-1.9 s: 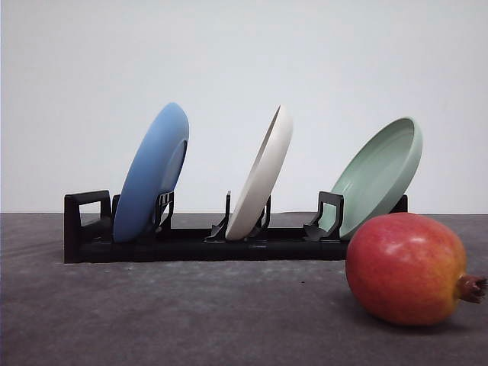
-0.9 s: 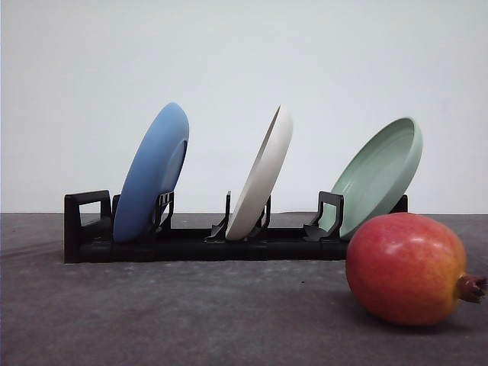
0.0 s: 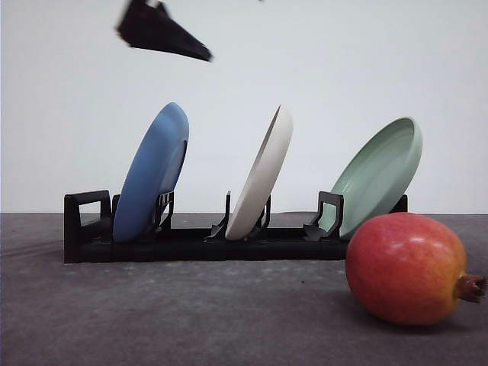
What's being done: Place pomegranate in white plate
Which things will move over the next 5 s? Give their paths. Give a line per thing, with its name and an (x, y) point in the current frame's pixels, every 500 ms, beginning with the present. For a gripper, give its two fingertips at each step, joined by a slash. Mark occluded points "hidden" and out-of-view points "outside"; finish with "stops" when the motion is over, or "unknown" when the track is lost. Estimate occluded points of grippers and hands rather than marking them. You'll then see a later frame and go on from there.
white plate: (260, 173) (260, 173) (260, 173) (260, 173) (258, 149) (246, 67) (205, 70) (150, 193) (129, 293) (135, 301) (135, 301)
robot's left gripper: (221, 51)/(253, 6) (274, 114)/(314, 94) (289, 141)/(319, 128) (303, 144)/(303, 144) (309, 122)/(309, 122) outside outside (209, 218)/(209, 218) (213, 334)/(213, 334) (187, 297)/outside (160, 105)/(223, 93)
robot's right gripper: outside outside outside outside outside outside outside outside outside outside (381, 45)/(418, 93)

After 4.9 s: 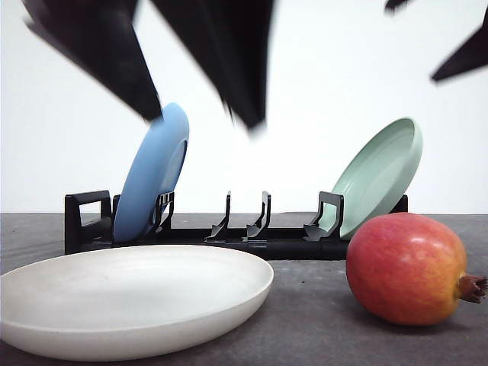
red pomegranate: (407, 269) (407, 269) (407, 269) (377, 261) (264, 230) (169, 227) (152, 259) stops
robot's left gripper: (164, 116)/(228, 109) outside outside outside outside outside outside outside outside outside outside
robot's right gripper: (382, 35)/(418, 84) (360, 157)/(414, 188) (359, 255)/(417, 271) (376, 306)/(411, 309) (245, 192)/(281, 204) (111, 278)/(160, 281) (82, 294)/(167, 296) (132, 142)/(204, 172) outside outside outside

